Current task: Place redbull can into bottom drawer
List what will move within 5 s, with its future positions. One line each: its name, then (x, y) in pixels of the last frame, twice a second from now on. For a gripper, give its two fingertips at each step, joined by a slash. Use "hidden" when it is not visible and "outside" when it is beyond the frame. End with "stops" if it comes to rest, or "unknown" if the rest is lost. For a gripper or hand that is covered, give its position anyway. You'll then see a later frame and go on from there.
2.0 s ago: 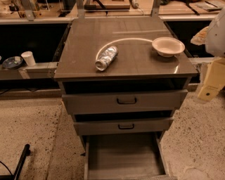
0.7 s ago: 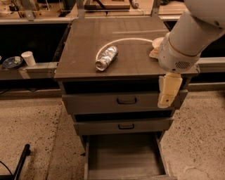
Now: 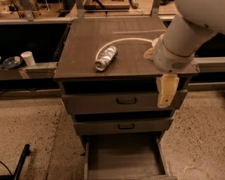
gripper with yellow fingers: (144, 56)/(162, 107) (128, 59)/(161, 105) (125, 60)/(162, 104) (118, 59)/(160, 97) (105, 54)/(155, 81) (96, 53)/(148, 69) (90, 54)/(142, 64) (87, 53)/(135, 62) (84, 52)/(128, 60) (90, 54)/(121, 61) (99, 57)/(115, 63)

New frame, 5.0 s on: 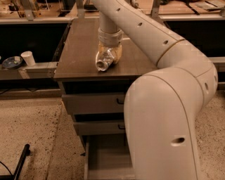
silver Red Bull can: (107, 58) (117, 54) (136, 66) (151, 83) (158, 90) (150, 105) (147, 108) (149, 117) (152, 127) (152, 131) (152, 135)
gripper with yellow fingers: (99, 57)/(115, 63) (112, 51)/(125, 60) (133, 62)/(143, 75) (149, 78)/(157, 94) (156, 85)/(163, 102) (148, 100)/(154, 116) (144, 102)/(149, 118) (147, 112)/(152, 127) (149, 122)/(154, 136) (149, 126)/(154, 140) (149, 130)/(153, 144)

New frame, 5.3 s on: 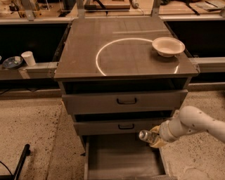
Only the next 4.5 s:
silver Red Bull can: (152, 138) (145, 144) (139, 150) (134, 154) (130, 155) (128, 156) (127, 156) (127, 156) (126, 158) (125, 160)
gripper with yellow fingers: (149, 133)/(153, 147) (143, 139)/(146, 152) (136, 146)/(138, 158) (132, 150)/(134, 162) (129, 152)/(130, 163) (127, 152)/(129, 163) (126, 152)/(128, 163) (126, 152)/(128, 163) (127, 148)/(130, 168) (128, 143)/(131, 172)

